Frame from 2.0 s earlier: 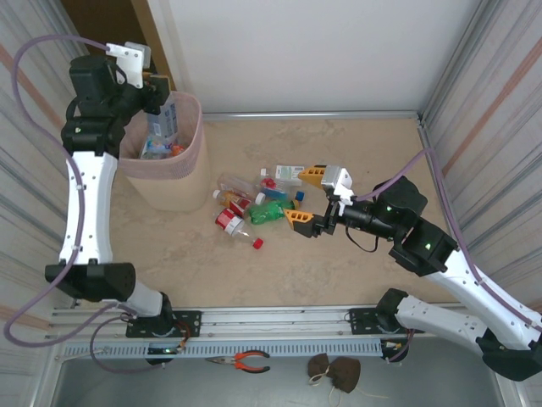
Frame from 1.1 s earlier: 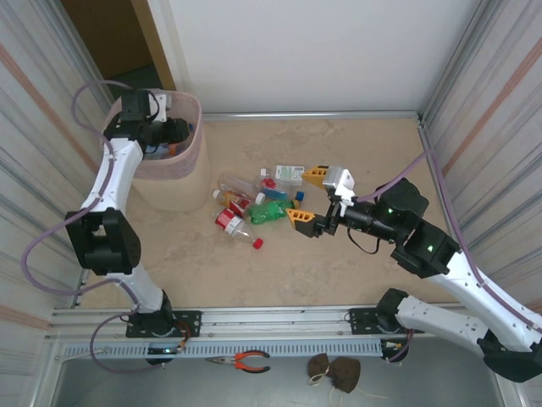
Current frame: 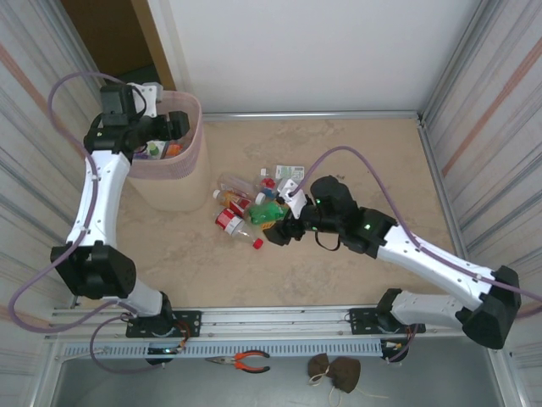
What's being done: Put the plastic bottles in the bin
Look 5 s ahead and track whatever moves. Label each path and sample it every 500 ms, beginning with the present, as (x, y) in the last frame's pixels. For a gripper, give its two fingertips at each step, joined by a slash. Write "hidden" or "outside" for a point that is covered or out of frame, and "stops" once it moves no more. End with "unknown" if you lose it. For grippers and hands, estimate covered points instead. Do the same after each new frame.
red-capped cola bottle: (237, 227) (237, 227) (237, 227) (236, 227) (229, 228) (227, 194) (252, 158) (274, 136) (274, 132) (260, 121) (247, 111)
robot's left gripper: (162, 122)/(186, 121) (160, 123)/(184, 123) (159, 126)/(184, 127) (156, 127)/(182, 128) (157, 123)/(182, 126) (176, 112)/(194, 119) (223, 112)/(235, 134) (259, 119)/(264, 145) (276, 128)/(278, 150) (276, 129)/(278, 145) (253, 116)/(260, 128)
robot's right gripper: (262, 226)/(275, 203) (256, 244)/(268, 227) (252, 252)/(262, 239) (251, 251)/(257, 242) (248, 250)/(252, 243) (245, 223)/(250, 215) (260, 191)/(267, 183) (276, 176)/(283, 167) (275, 172)/(282, 162) (272, 174)/(284, 159) (282, 178)/(302, 154)

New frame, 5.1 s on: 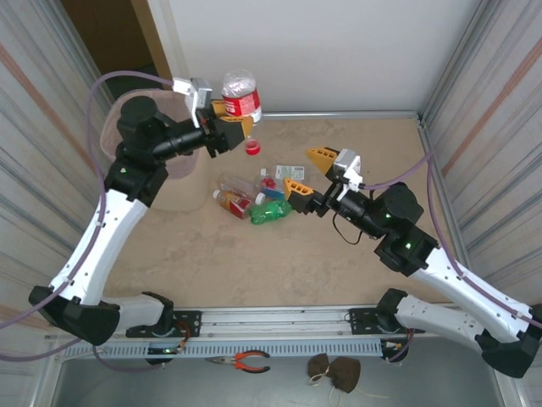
red-capped cola bottle: (244, 109) (179, 88) (137, 101) (141, 119) (152, 123) (161, 120) (163, 120) (163, 120) (164, 123) (164, 127) (164, 127)
robot's left gripper: (242, 109)/(251, 121) (172, 91)/(186, 95) (136, 109)/(145, 101) (140, 128)/(144, 114) (150, 134)/(152, 117) (157, 129)/(156, 107) (155, 128)/(154, 104) (152, 108)/(151, 83) (157, 107)/(160, 81) (158, 116)/(164, 89) (151, 107)/(162, 85)
robot's right gripper: (287, 177)/(307, 153) (293, 180)/(314, 157) (293, 180)/(314, 157) (294, 179)/(316, 157) (298, 180)/(320, 158) (313, 181)/(336, 161) (311, 182)/(333, 161) (303, 184)/(326, 163) (303, 184)/(326, 163) (300, 184)/(323, 164) (292, 183)/(316, 166)

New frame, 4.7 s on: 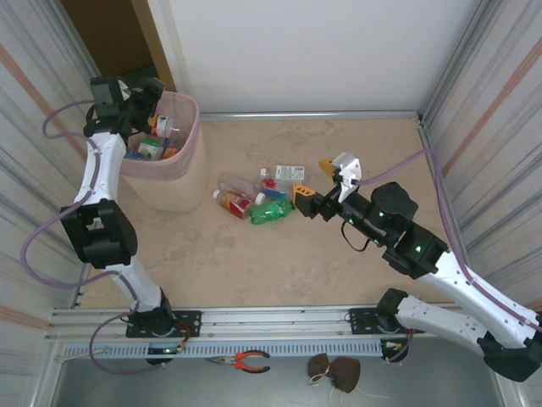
green plastic bottle: (272, 211) (272, 211) (272, 211) (272, 211) (273, 214) (275, 217) (275, 215) (276, 213) (273, 197) (266, 171) (263, 159)
robot's left gripper: (155, 114)/(163, 89) (148, 110)/(161, 93) (151, 134)/(166, 122) (153, 143)/(170, 134) (155, 143)/(171, 135) (155, 143)/(171, 134) (156, 142)/(171, 133) (156, 142)/(170, 133) (170, 137)/(183, 131) (217, 131)/(231, 141) (246, 132)/(261, 153)
robot's right gripper: (296, 183)/(320, 164) (290, 190)/(312, 174) (278, 221)/(289, 201) (279, 224)/(276, 201) (278, 223)/(274, 202) (291, 236)/(289, 217) (300, 237)/(302, 222) (301, 233)/(302, 225) (292, 219)/(295, 211) (277, 192)/(282, 184) (269, 183)/(274, 174)

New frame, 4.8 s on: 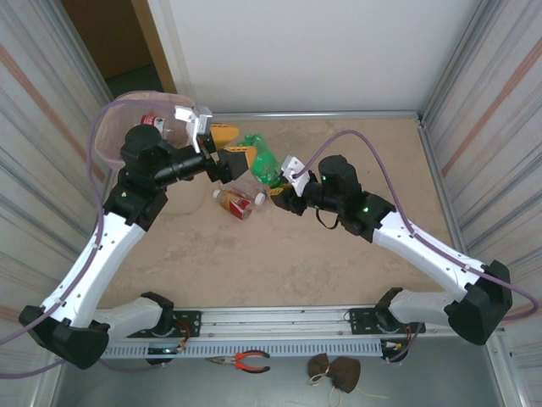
green plastic bottle: (263, 161) (264, 155) (264, 149) (245, 140) (196, 127) (148, 114) (144, 124) (151, 140) (150, 149) stops
robot's left gripper: (238, 132)/(254, 151) (256, 135)/(270, 156) (265, 139)/(276, 156) (262, 136)/(273, 150) (207, 114)/(223, 121) (139, 110)/(155, 108) (146, 133)/(159, 127) (143, 136)/(160, 128) (132, 127)/(151, 118) (137, 126)/(154, 119) (141, 134)/(158, 127)
robot's right gripper: (269, 190)/(274, 181) (268, 178)/(273, 169) (266, 176)/(272, 167) (265, 180)/(278, 160) (274, 182)/(291, 158) (274, 185)/(292, 161) (274, 185)/(292, 161) (275, 184)/(293, 160) (276, 185)/(295, 161) (282, 182)/(300, 161) (299, 192)/(309, 175)

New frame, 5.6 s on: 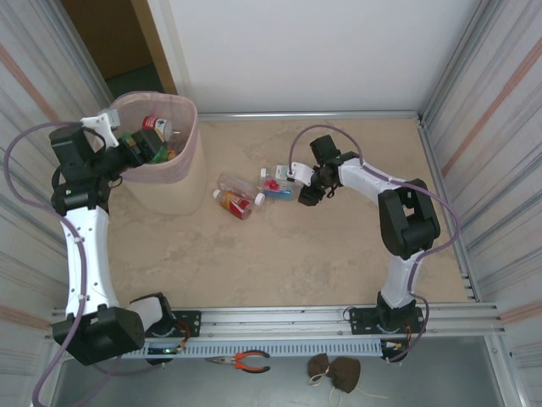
blue-capped bottle with red flower label: (282, 189) (281, 190) (281, 191) (283, 190) (283, 176) (280, 165) (277, 161) (275, 158) (272, 155) (215, 125) (172, 107)
robot's left gripper: (143, 141)/(160, 135) (146, 146)/(162, 139) (146, 146)/(163, 140) (147, 147)/(163, 140) (158, 145)/(173, 139) (211, 133)/(225, 134) (247, 141)/(263, 146) (256, 143)/(267, 147) (252, 140)/(263, 143) (199, 114)/(211, 114) (145, 96)/(163, 96)
robot's right gripper: (301, 198)/(305, 185) (298, 201)/(300, 190) (298, 204)/(300, 196) (301, 208)/(303, 201) (301, 196)/(304, 187) (292, 184)/(296, 175) (287, 181)/(291, 171) (285, 181)/(289, 172) (287, 184)/(297, 163) (301, 192)/(315, 167) (304, 193)/(319, 169)

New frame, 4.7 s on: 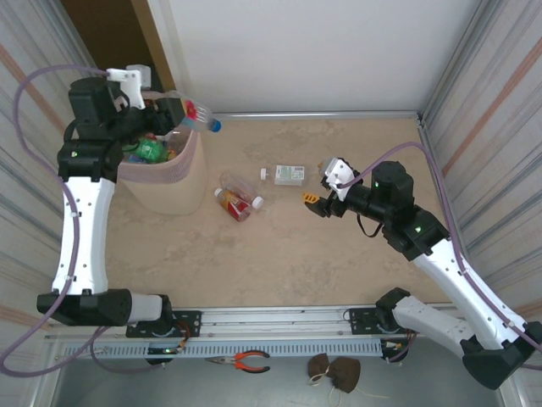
blue-capped bottle with red flower label: (192, 113) (158, 103) (169, 117) (168, 121) stops
clear bottle with white cap: (240, 189) (240, 189) (240, 189) (240, 189) (240, 189) (240, 189) (240, 189) (240, 189) (241, 179) (241, 169) (242, 159)
robot's left gripper: (170, 103)/(184, 103) (139, 95)/(157, 95) (152, 105)/(169, 105) (155, 121)/(178, 122) (155, 117)/(177, 120) (163, 130)/(183, 133) (165, 141)/(185, 145) (167, 146)/(187, 150) (167, 146)/(187, 149) (177, 145)/(197, 149) (189, 141)/(210, 140)
robot's right gripper: (304, 192)/(319, 167) (303, 196)/(317, 172) (301, 198)/(315, 174) (300, 200)/(313, 176) (296, 200)/(309, 177) (285, 195)/(296, 174) (254, 202)/(263, 186) (251, 204)/(260, 190) (254, 206)/(260, 197) (259, 204)/(264, 195) (258, 183)/(265, 174)

